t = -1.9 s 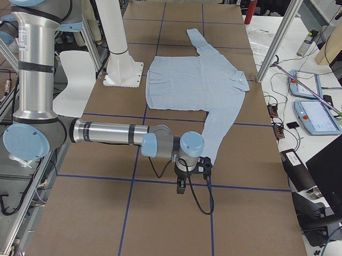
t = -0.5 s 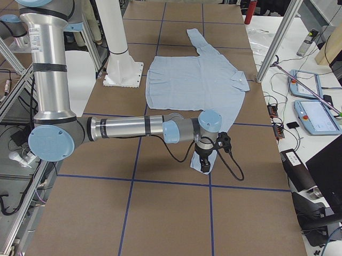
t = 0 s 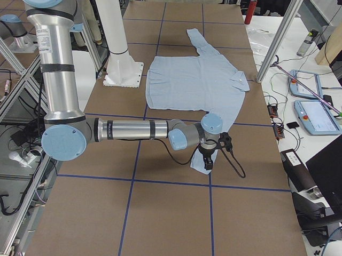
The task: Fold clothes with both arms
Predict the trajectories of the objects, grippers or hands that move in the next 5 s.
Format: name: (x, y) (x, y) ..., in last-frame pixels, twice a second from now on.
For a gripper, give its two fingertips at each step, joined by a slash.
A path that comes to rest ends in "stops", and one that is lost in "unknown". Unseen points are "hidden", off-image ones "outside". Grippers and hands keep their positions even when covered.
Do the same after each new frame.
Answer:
robot's right gripper: (202, 152)/(206, 167) (201, 159)/(205, 174) (198, 158)/(201, 173) (195, 158)/(197, 173) (193, 159)/(195, 171) (193, 159)/(195, 169) (194, 160)/(195, 170) (193, 161)/(195, 170) (194, 163)/(195, 169) (196, 164)/(196, 167) (198, 162)/(198, 162)

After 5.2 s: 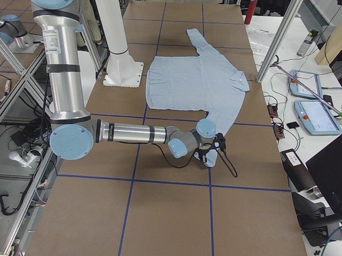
light blue long-sleeved shirt: (200, 90) (200, 87) (200, 85) (199, 83) (198, 81) stops
robot's left gripper: outside outside outside outside outside/(198, 1) outside/(197, 2) outside/(198, 1) outside/(201, 3) (199, 11)/(200, 15) (192, 20)/(193, 24) (188, 26)/(189, 30)
robot's right gripper: (200, 156)/(200, 156) (206, 128)/(206, 128) (215, 86)/(215, 86) (217, 53)/(217, 53) (211, 53)/(211, 53) (205, 58)/(205, 58) (198, 55)/(200, 57) (199, 50)/(203, 57) (200, 61)/(203, 69) (197, 70)/(201, 79) (195, 74)/(199, 83)

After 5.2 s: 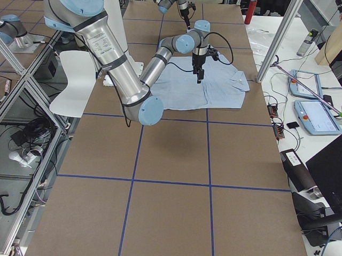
robot's left gripper: (188, 27)/(189, 30) (187, 28)/(188, 30) (187, 29)/(188, 31) (187, 29)/(187, 31) (186, 29)/(187, 31) (187, 30)/(187, 31) (187, 30)/(187, 30) (188, 27)/(188, 27) (199, 24)/(199, 24) (211, 24)/(211, 24) (222, 34)/(222, 34)
robot's right gripper: (195, 75)/(199, 83) (194, 76)/(198, 84) (194, 76)/(198, 85) (194, 76)/(198, 85) (194, 76)/(198, 85) (194, 76)/(198, 85) (194, 77)/(198, 86) (193, 78)/(197, 87) (190, 83)/(193, 93) (185, 89)/(189, 99) (186, 92)/(190, 102)

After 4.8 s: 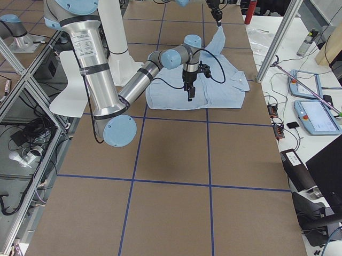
robot's left gripper: (219, 27)/(219, 27) (217, 45)/(217, 45) (209, 63)/(209, 63) (199, 81)/(199, 81) (195, 83)/(195, 88) (196, 80)/(196, 86) (202, 80)/(201, 85) (203, 83)/(202, 86) (203, 86)/(201, 89) (203, 89)/(202, 91) (205, 87)/(205, 89)

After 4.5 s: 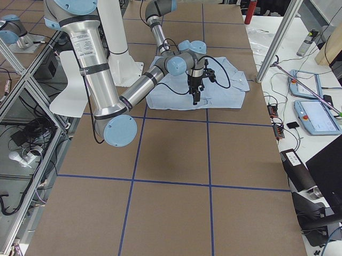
robot's left gripper: (203, 89)/(202, 91) (205, 87)/(205, 89) (199, 70)/(198, 73) (188, 47)/(186, 51) (183, 38)/(181, 42) stops
robot's right gripper: (191, 94)/(195, 104) (191, 93)/(195, 103) (185, 84)/(188, 95) (170, 88)/(171, 99) (160, 98)/(160, 109) (157, 102)/(157, 111) (155, 104)/(155, 109) (154, 105)/(154, 110) stops

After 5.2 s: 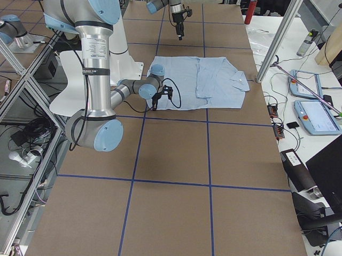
robot's left gripper: (183, 37)/(181, 41) (183, 37)/(181, 41) (180, 37)/(179, 41) (164, 46)/(165, 50) (152, 50)/(153, 55) (151, 53)/(152, 57) (153, 54)/(154, 58) (155, 55)/(156, 59) stops
robot's right gripper: (154, 108)/(154, 111) (154, 108)/(154, 108) (156, 106)/(156, 106) (157, 104)/(157, 104) stops

